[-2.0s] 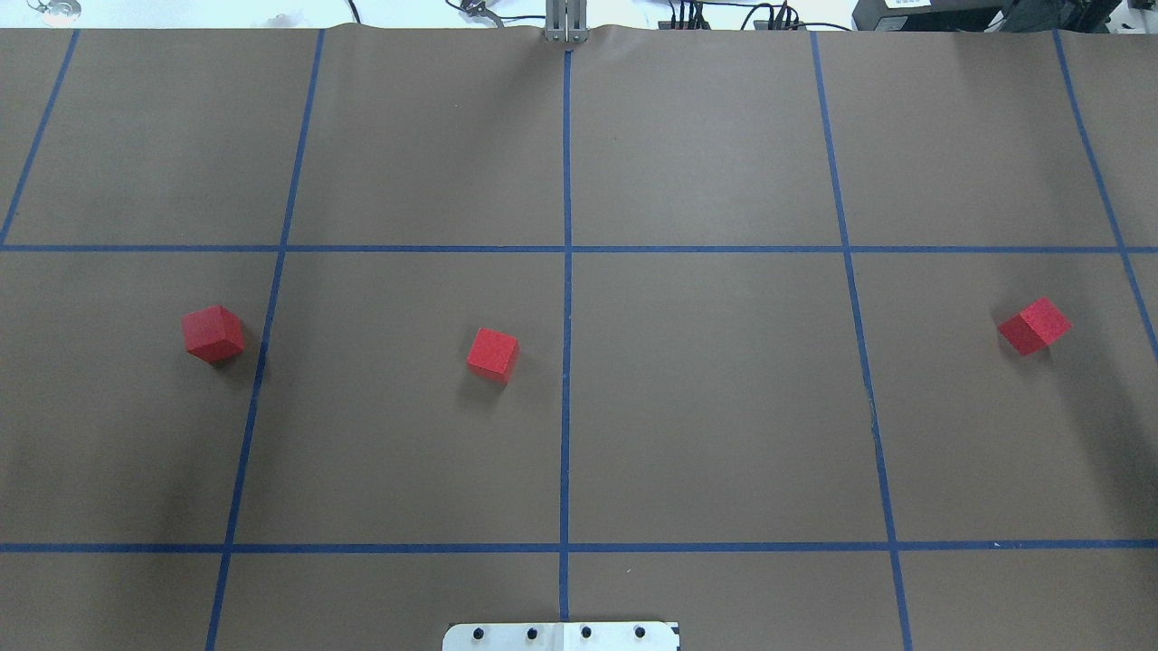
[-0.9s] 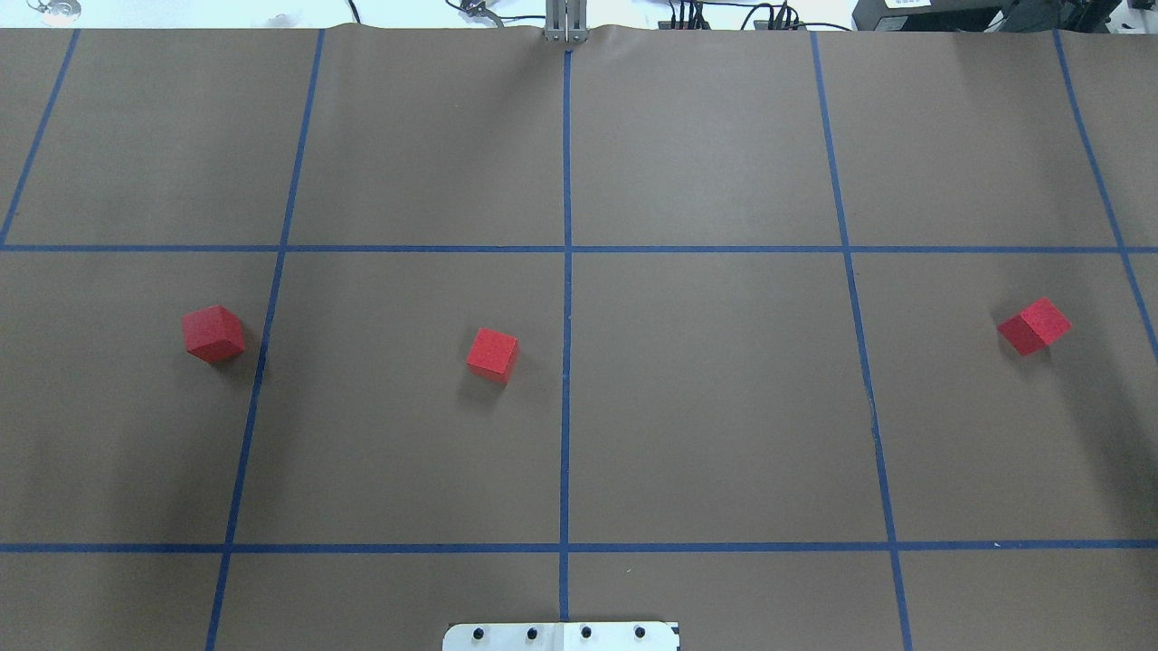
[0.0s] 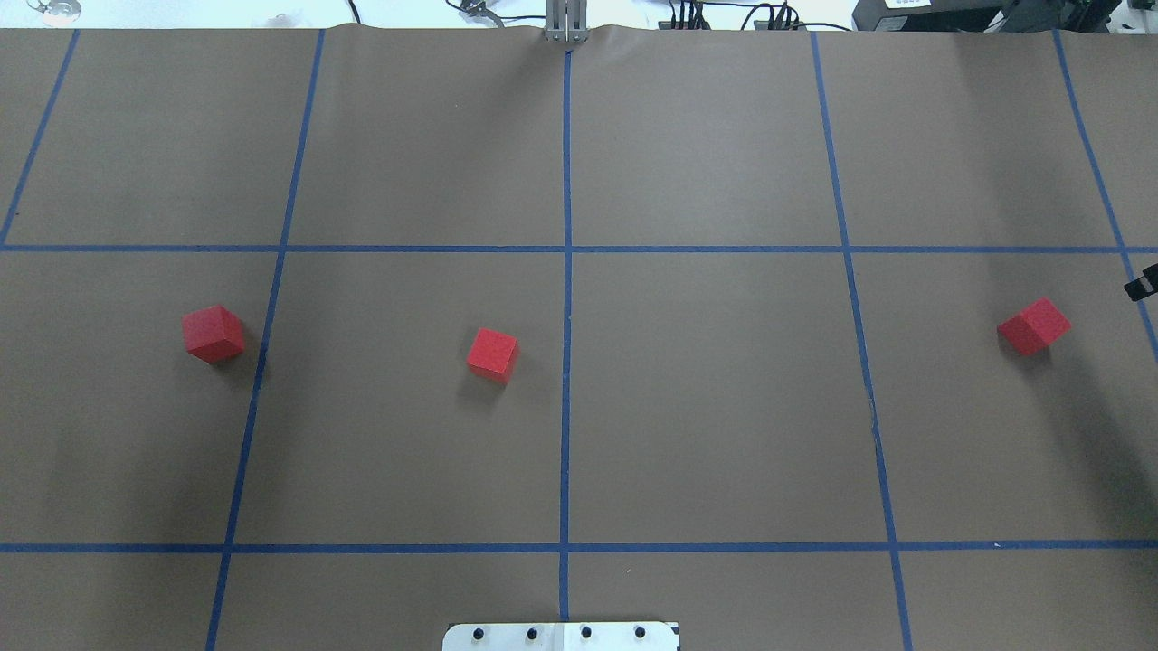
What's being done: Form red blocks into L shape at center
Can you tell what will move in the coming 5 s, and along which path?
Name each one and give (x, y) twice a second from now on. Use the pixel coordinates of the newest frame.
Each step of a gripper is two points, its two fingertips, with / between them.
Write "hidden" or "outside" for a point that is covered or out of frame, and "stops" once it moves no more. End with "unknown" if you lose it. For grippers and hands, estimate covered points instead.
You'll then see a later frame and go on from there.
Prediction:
red block: (1033, 327) (1033, 327) (1033, 327) (1033, 327) (1037, 328) (973, 323) (833, 322) (686, 345) (601, 372) (566, 387) (563, 391)
robot's right gripper: (1137, 293)/outside (1064, 312)/(1111, 283) (1035, 329)/(1078, 299) (1019, 328)/(1060, 299) (1023, 325)/(1049, 307) (990, 296)/(1022, 284) (838, 295)/(875, 294) (664, 333)/(704, 335) (583, 362)/(623, 365) (550, 376)/(590, 380) (547, 384)/(586, 387)

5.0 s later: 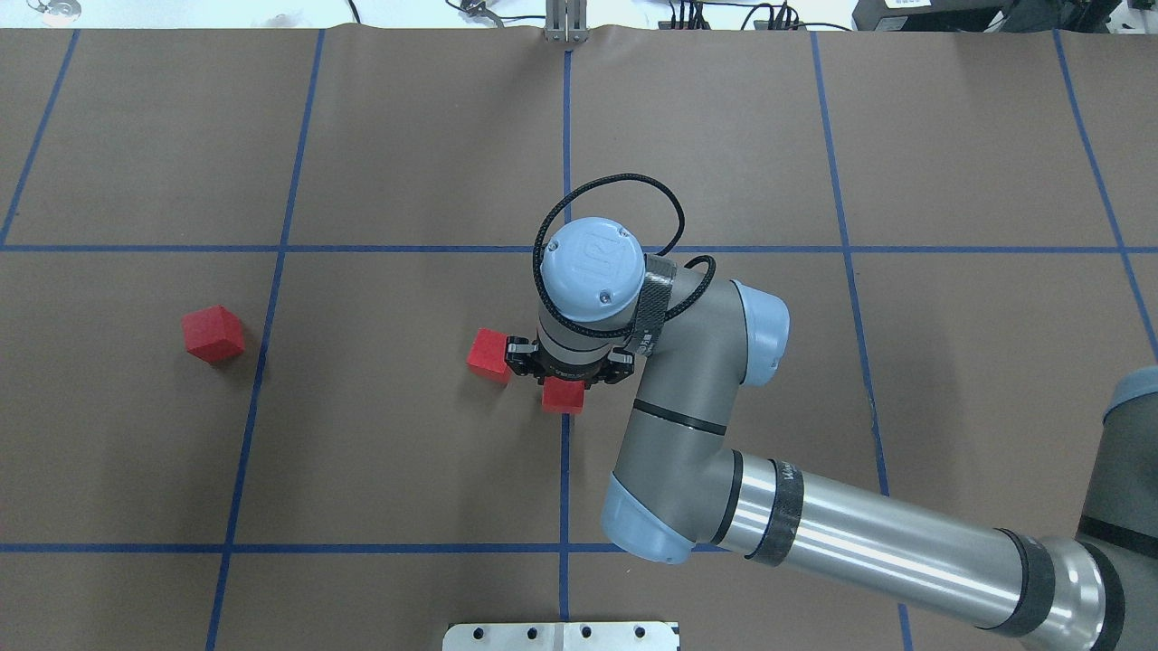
robot's left gripper: outside outside outside outside outside outside (73, 251)/(136, 251) (285, 314)/(350, 329) (383, 323)/(445, 347) (431, 327)/(492, 350) (457, 343)/(519, 363)
robot's right gripper: (547, 383)/(586, 387) (548, 386)/(587, 389) (549, 388)/(588, 390) (550, 390)/(589, 392) (536, 388)/(599, 391) (558, 348)/(630, 355) (722, 298)/(795, 307) (849, 278)/(922, 279) (872, 284)/(945, 283) stops

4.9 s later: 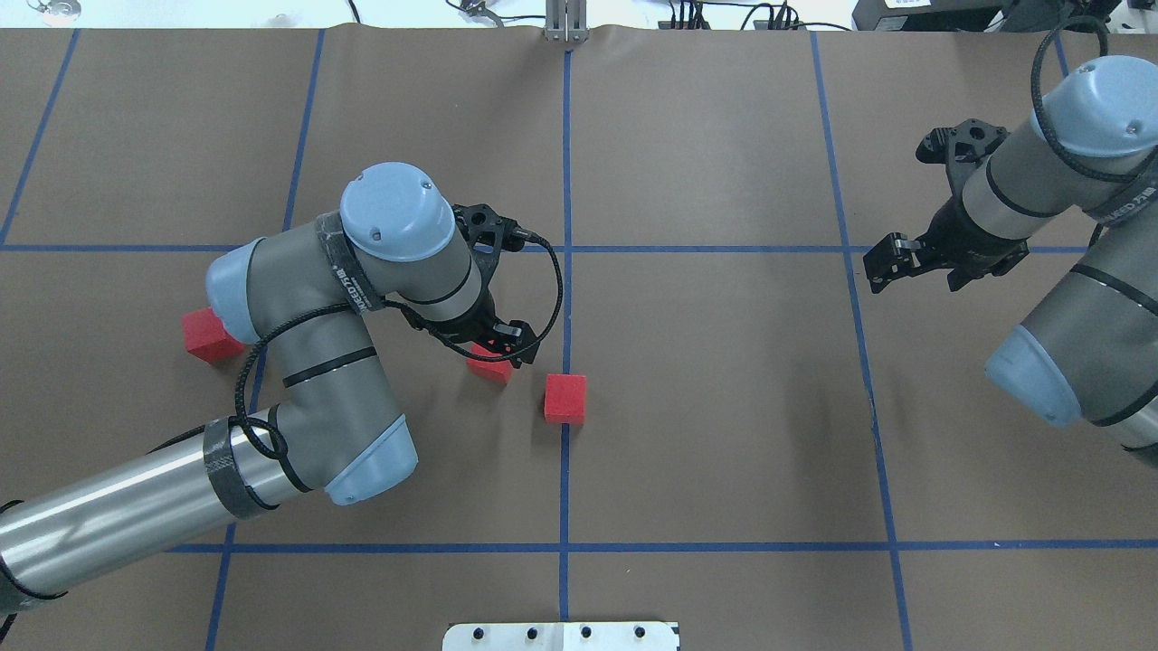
red block: (492, 354) (492, 354) (494, 353) (495, 351) (508, 336) (556, 331) (568, 355) stops
robot's left gripper: (453, 339)/(516, 360) (455, 340)/(517, 361) (458, 343)/(517, 363) (479, 353)/(514, 365) (492, 334)/(530, 341) (541, 330)/(581, 330) (548, 355)/(588, 354) stops

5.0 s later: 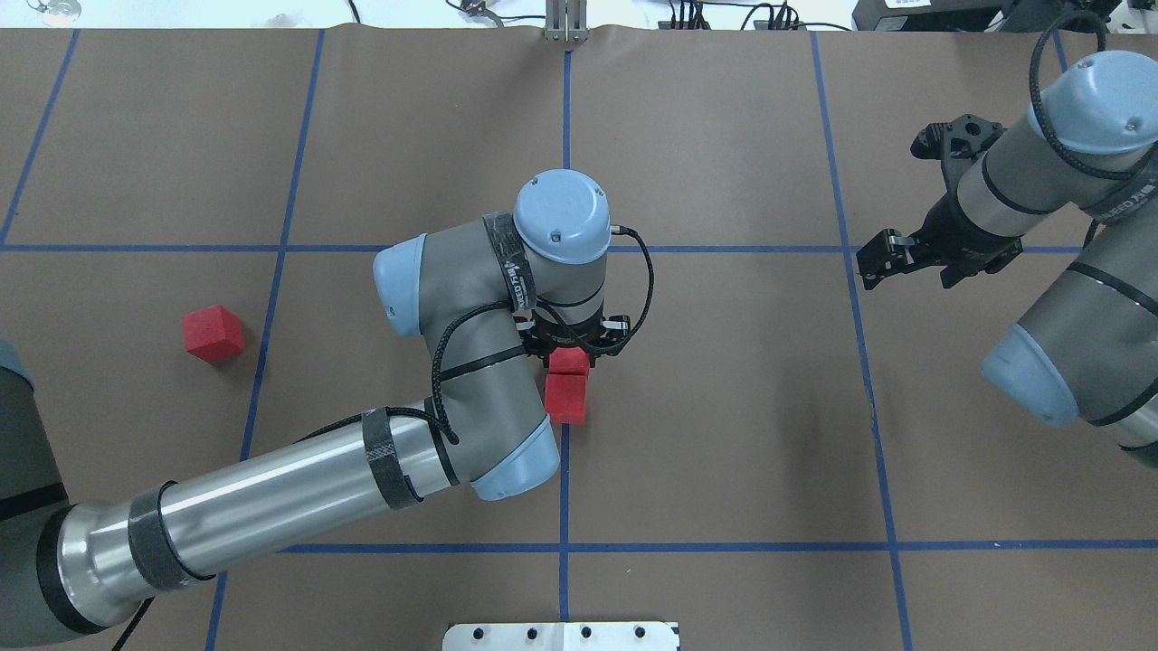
robot's left gripper: (550, 360)/(589, 360) (551, 363)/(590, 364) (548, 364)/(588, 365) (548, 365)/(587, 366) (548, 369)/(588, 370) (542, 368)/(594, 369) (525, 344)/(596, 344) (362, 353)/(434, 361) (191, 349)/(268, 346) (158, 344)/(231, 321) (169, 348)/(236, 323)

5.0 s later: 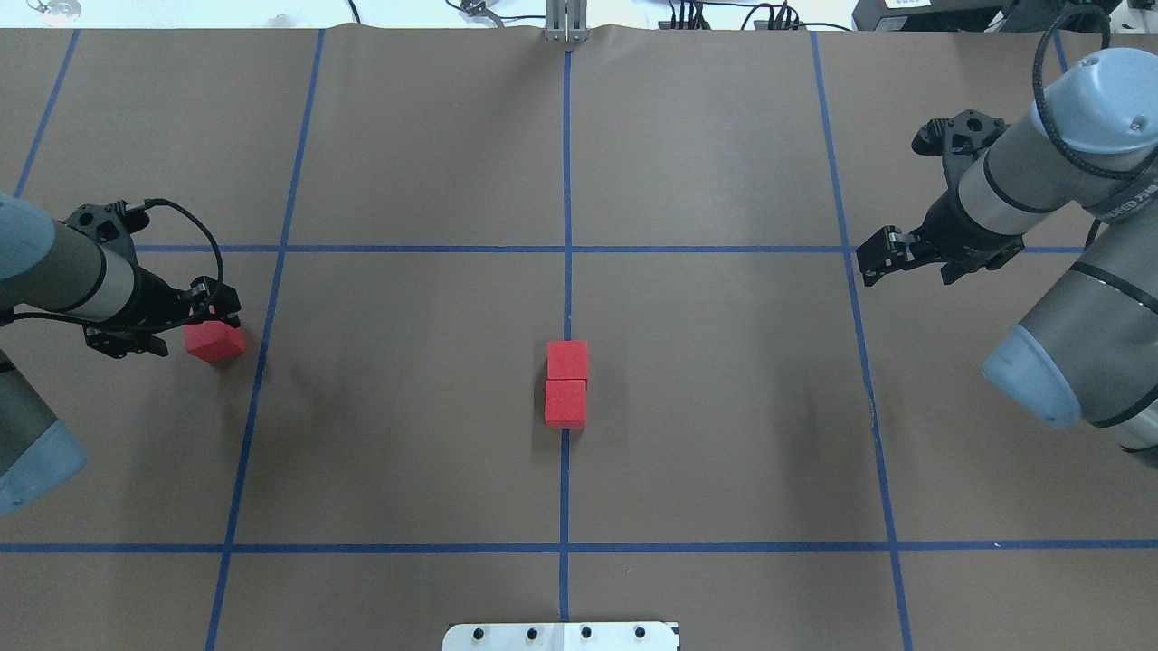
red block: (214, 335) (214, 335) (214, 335) (214, 335) (213, 335) (216, 334) (260, 318) (305, 302) (368, 304) (455, 329) (498, 344)
robot's left gripper: (169, 348)/(236, 323) (180, 344)/(242, 321) (185, 341)/(243, 321) (182, 336)/(238, 320) (183, 335)/(234, 321) (190, 333)/(229, 322) (188, 312)/(227, 300) (236, 287)/(270, 262) (349, 335)/(373, 301) (451, 352)/(465, 315) (484, 361)/(493, 324)

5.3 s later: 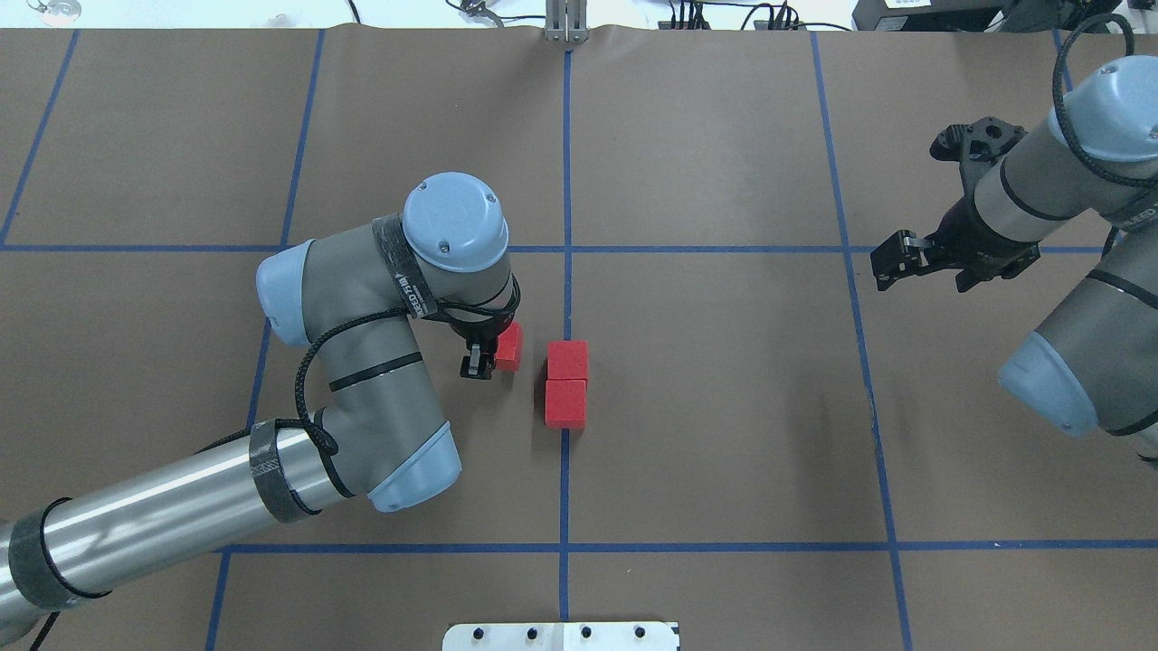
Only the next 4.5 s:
red block: (501, 347) (508, 348) (513, 352) (518, 357) (523, 361) (525, 366) stops
robot's left gripper: (488, 363)/(495, 326) (497, 363)/(498, 325) (506, 375)/(505, 338) (515, 379)/(514, 342) (516, 383)/(516, 346) stops

